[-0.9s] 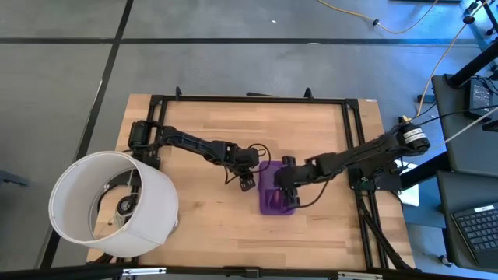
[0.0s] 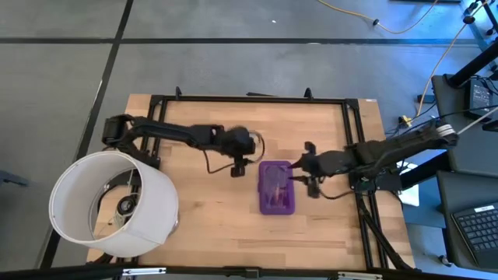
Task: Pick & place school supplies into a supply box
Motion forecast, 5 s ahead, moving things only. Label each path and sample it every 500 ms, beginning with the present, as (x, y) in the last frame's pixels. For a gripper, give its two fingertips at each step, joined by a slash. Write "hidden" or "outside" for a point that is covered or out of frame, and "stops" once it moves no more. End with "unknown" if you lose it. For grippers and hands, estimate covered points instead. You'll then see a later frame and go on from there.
robot's left gripper: (253, 154)/(252, 161) (229, 132)/(231, 139) (207, 129)/(209, 135) (200, 132)/(203, 137) (193, 129)/(196, 135) stops
robot's right gripper: (287, 178)/(287, 168) (309, 164)/(310, 155) (314, 166)/(314, 158) (319, 168)/(317, 159) (320, 166)/(319, 158) (315, 168)/(314, 160) stops

